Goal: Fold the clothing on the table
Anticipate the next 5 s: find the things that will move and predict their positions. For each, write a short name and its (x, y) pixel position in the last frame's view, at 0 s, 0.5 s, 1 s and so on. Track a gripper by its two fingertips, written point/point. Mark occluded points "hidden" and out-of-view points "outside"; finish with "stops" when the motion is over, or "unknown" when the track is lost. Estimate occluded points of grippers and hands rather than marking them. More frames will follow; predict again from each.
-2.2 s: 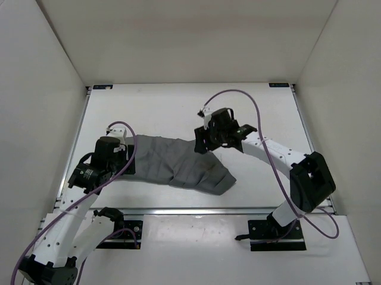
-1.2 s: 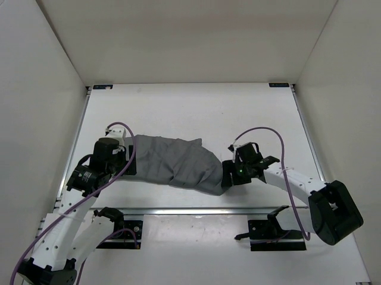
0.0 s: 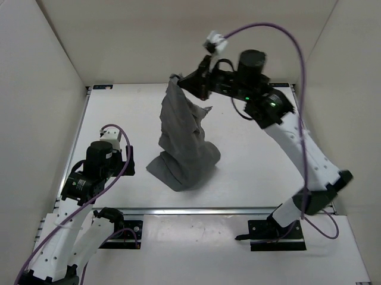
grey pleated skirt: (183, 144) (188, 156) (188, 162) (188, 162) (188, 162) (186, 148) (168, 143) (148, 156) (147, 159) (147, 162) (165, 164)
robot's left gripper: (111, 163)/(134, 163) (118, 163)/(137, 164) (168, 132)/(183, 137) (200, 123)/(213, 131) (205, 130)/(216, 138) (212, 122)/(213, 122) (142, 102)/(144, 102) (145, 161)/(146, 161) (145, 171)/(146, 171) (144, 171)/(146, 171) (146, 163)/(147, 163)
robot's right gripper: (177, 85)/(177, 85) (183, 139)/(189, 135) (217, 144)/(222, 143) (234, 139)/(239, 139) (237, 138)/(242, 139) (239, 142)/(242, 142) (225, 143)/(228, 141) (188, 133)/(191, 130) (157, 128)/(166, 119) (164, 137)/(164, 137) (214, 159)/(214, 159)

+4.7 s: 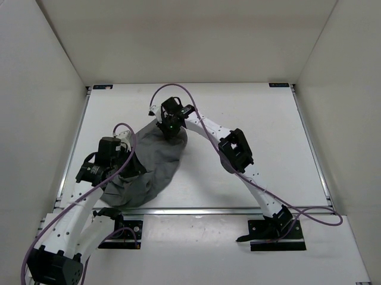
grey pleated skirt: (147, 163) (175, 164) (190, 164) (192, 164) (192, 164) (186, 155) (190, 150) (194, 145) (182, 78) (185, 130) (190, 157)
robot's left gripper: (145, 170)/(146, 170) (148, 159)/(149, 159) (144, 166)/(146, 165) (145, 172)/(146, 172) (145, 173)/(146, 172) (142, 156)/(143, 156) (123, 99)/(124, 98) (128, 83)/(130, 83) (136, 56)/(137, 56) (153, 143)/(154, 142) (151, 168)/(152, 168)
robot's right gripper: (168, 138)/(168, 138) (224, 166)/(225, 165) (191, 131)/(196, 127) (179, 136)/(183, 131) (174, 138)/(177, 134) (176, 122)/(176, 122) (236, 93)/(236, 93) (237, 85)/(237, 85) (226, 60)/(226, 60) (215, 139)/(215, 139) (230, 166)/(230, 166)

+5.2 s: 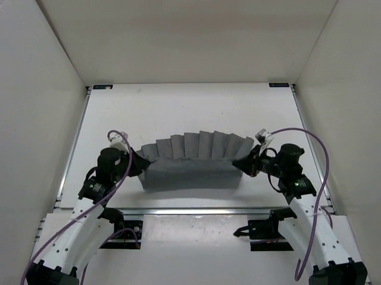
grey pleated skirt: (193, 159) (192, 152) (194, 144) (194, 144) (194, 144) (181, 144) (168, 144) (163, 143) (161, 142) stops
robot's left gripper: (148, 162)/(149, 161) (149, 133)/(150, 133) (139, 118)/(153, 113) (137, 165)/(149, 158) (145, 167)/(149, 162) (147, 162)/(147, 162) (146, 164)/(146, 164) (145, 165)/(145, 165) (141, 168)/(145, 163) (139, 173)/(146, 164) (135, 160)/(144, 152)
robot's right gripper: (234, 162)/(234, 162) (230, 138)/(230, 138) (228, 113)/(234, 113) (241, 150)/(248, 153) (235, 161)/(242, 165) (228, 140)/(228, 140) (173, 130)/(173, 130) (148, 157)/(148, 157) (147, 163)/(148, 158) (184, 132)/(191, 124) (185, 137)/(191, 137)

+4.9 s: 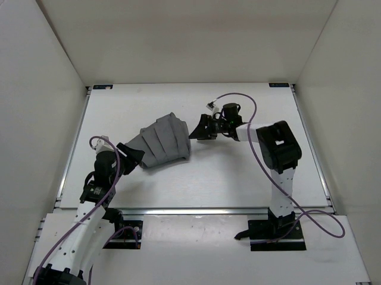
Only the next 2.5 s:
grey pleated skirt: (161, 142) (153, 144) (158, 145) (191, 141) (195, 140) (195, 140)
robot's left gripper: (135, 159)/(143, 151) (135, 162)/(144, 154) (135, 162)/(143, 154) (135, 163)/(143, 155) (137, 163)/(146, 156) (143, 152)/(159, 147)
robot's right gripper: (189, 137)/(196, 138) (173, 141)/(176, 141) (182, 147)/(182, 147) (214, 141)/(214, 141) (218, 132)/(227, 132) (226, 121)/(243, 119)

